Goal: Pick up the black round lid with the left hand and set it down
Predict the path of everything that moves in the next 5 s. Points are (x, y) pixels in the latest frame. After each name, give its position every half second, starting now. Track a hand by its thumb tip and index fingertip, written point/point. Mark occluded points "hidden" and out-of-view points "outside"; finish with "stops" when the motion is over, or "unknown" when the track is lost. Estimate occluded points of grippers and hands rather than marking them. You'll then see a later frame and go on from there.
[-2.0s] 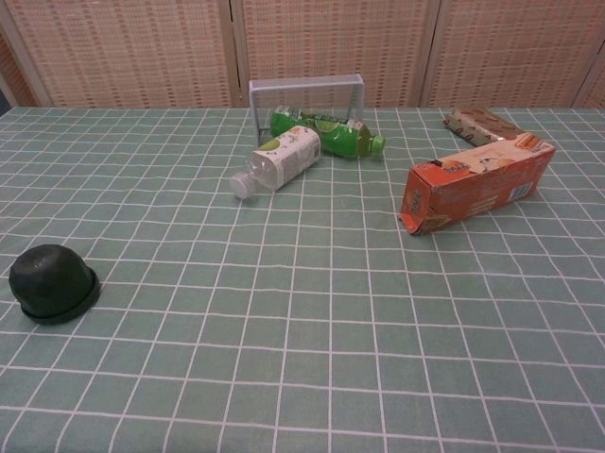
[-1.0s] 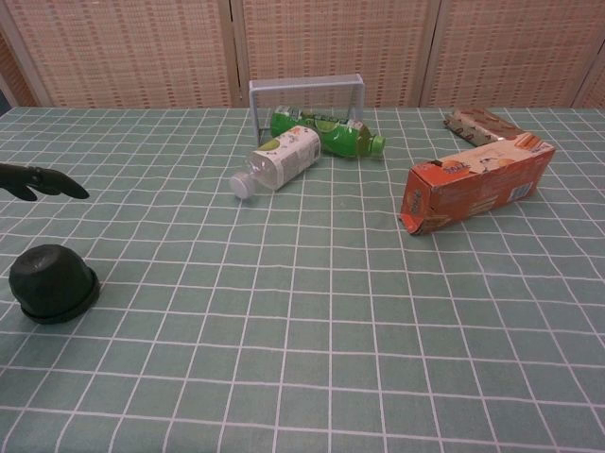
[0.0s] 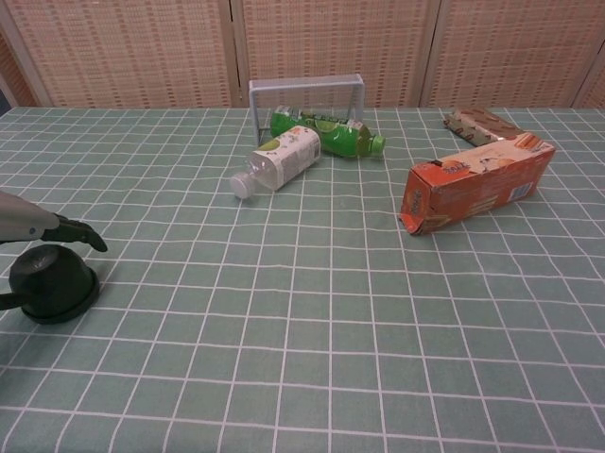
black round lid: (51, 280) (51, 280) (52, 280) (47, 280) (43, 281) (42, 283) (49, 278) (56, 269) (68, 248) (85, 212) (36, 236)
black round base tray: (60, 294) (60, 294) (60, 294) (56, 294) (54, 295) (53, 297) (58, 293) (70, 283) (84, 262) (107, 227) (50, 248)
left robot hand: (28, 298)/(105, 250) (32, 302)/(108, 255) (36, 306)/(109, 259) (34, 307)/(98, 264) (31, 309)/(91, 271) (30, 310)/(91, 273) (35, 305)/(95, 268) (43, 294)/(103, 255) (55, 271)/(113, 231) (73, 233)/(128, 190) (22, 258)/(81, 220)

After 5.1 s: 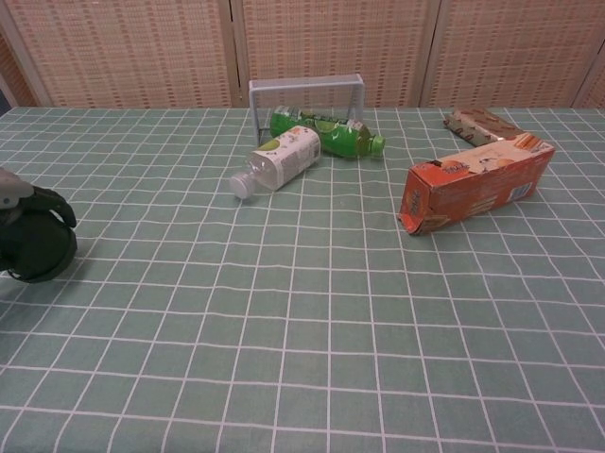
black round lid: (28, 241) (18, 258) (34, 260) (43, 267) (48, 264) (45, 263) (47, 263) (48, 263) stops
black round base tray: (41, 252) (28, 271) (44, 274) (54, 281) (59, 278) (57, 277) (56, 277) (56, 276) (57, 274) stops
left robot hand: (13, 262)/(74, 226) (3, 280)/(64, 244) (20, 283)/(80, 247) (30, 295)/(90, 258) (31, 289)/(102, 239) (30, 291)/(100, 240) (31, 293)/(101, 240) (31, 286)/(99, 236) (33, 279)/(85, 244) (38, 276)/(88, 241) (37, 279)/(91, 239)

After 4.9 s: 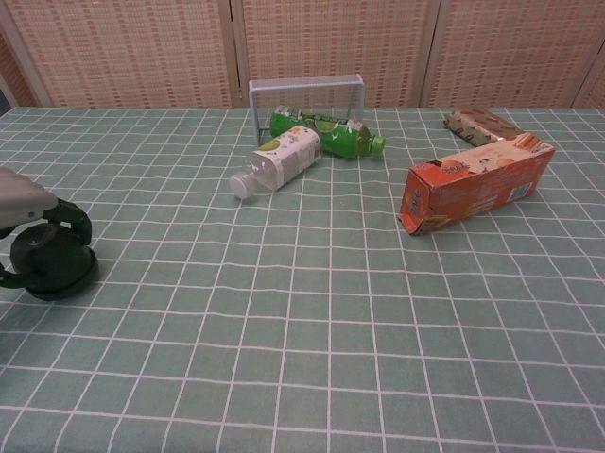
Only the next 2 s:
black round lid: (51, 259) (51, 262) (59, 245) (39, 224) (35, 229)
left robot hand: (37, 278)/(86, 243) (37, 280)/(109, 220) (42, 265)/(92, 229) (24, 240)/(69, 208) (19, 240)/(68, 192)

